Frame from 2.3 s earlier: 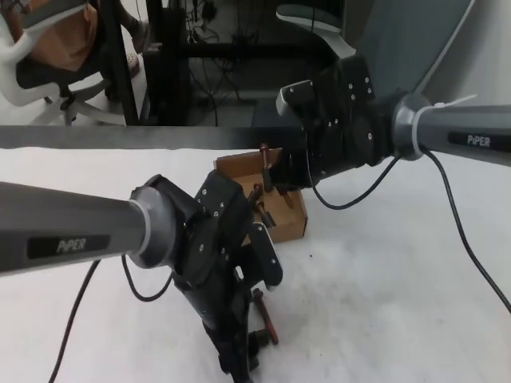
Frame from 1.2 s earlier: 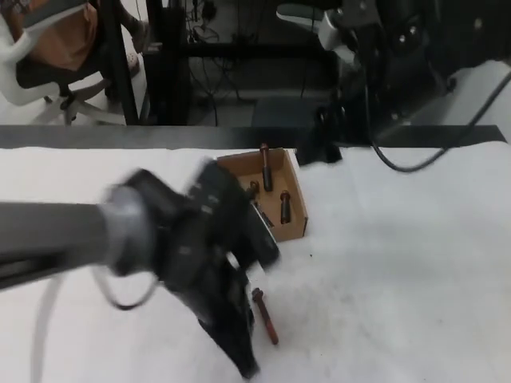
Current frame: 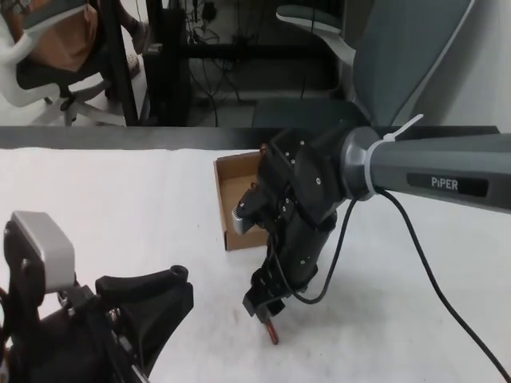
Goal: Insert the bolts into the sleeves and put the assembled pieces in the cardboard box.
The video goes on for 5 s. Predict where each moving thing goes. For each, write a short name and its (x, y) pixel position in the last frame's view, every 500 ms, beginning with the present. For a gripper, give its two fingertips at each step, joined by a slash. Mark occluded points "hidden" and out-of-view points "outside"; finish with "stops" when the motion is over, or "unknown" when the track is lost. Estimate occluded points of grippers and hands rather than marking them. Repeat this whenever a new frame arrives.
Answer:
copper-colored bolt: (265, 316) (269, 312) (266, 243) (252, 218) (243, 255) (255, 250) (255, 243) (249, 241) (239, 246) (237, 246) (244, 233)
black sleeve: (179, 278) (179, 279) (177, 301) (198, 320) (234, 315) (244, 294) (248, 293) (249, 293) (249, 292) hidden (247, 286)
left gripper: (191, 287)/(175, 274) (191, 288)/(175, 274) (189, 310)/(174, 296) (210, 330)/(195, 316) (245, 324)/(231, 311) (255, 302)/(240, 290) (259, 302)/(244, 289) (260, 302)/(245, 289) (259, 299)/(244, 286) (258, 295)/(242, 281) (258, 294)/(242, 281)
right gripper: (260, 313)/(278, 308) (260, 311)/(272, 305) (261, 235)/(267, 226) (245, 204)/(253, 190) (230, 244)/(242, 226) (242, 239)/(255, 222) (243, 232)/(257, 215) (236, 229)/(250, 212) (226, 234)/(240, 217) (224, 236)/(238, 218) (231, 222)/(245, 206)

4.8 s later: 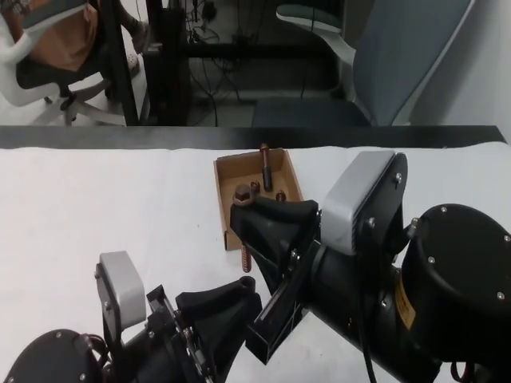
copper-colored bolt: (245, 228) (243, 239) (241, 243) (234, 275) hidden hidden (271, 199) stops
black sleeve: (248, 288) (245, 284) (242, 278) hidden hidden hidden (274, 195) stops
bolt with black sleeve: hidden (263, 215) (263, 215) (263, 215) (263, 215) (261, 218) (254, 228) stops
left gripper: (259, 296)/(243, 283) (257, 291)/(240, 278) (254, 284)/(237, 271) (247, 256)/(232, 244) (273, 190)/(264, 177) (277, 153)/(271, 141) (275, 135)/(271, 113) (182, 145)/(177, 124) (90, 155)/(83, 135) (37, 181)/(30, 163) (44, 231)/(39, 214)
right gripper: (232, 219)/(246, 201) (229, 228)/(244, 212) (228, 230)/(242, 214) (232, 232)/(271, 203) (298, 165)/(347, 139) (366, 207)/(413, 181) (429, 202)/(439, 187) outside outside outside outside

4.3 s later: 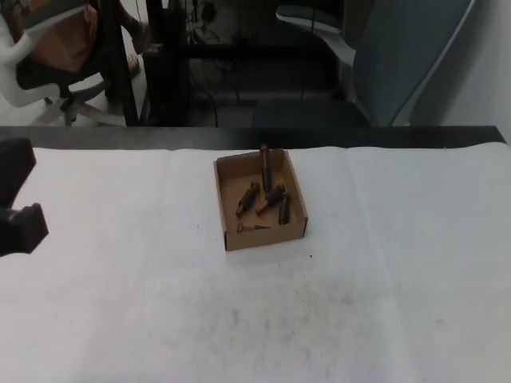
left gripper: (34, 161)/(27, 142) (41, 211)/(35, 193) (48, 261)/(44, 245) (53, 293)/(49, 277) (54, 297)/(50, 282) (56, 302)/(52, 287) stops

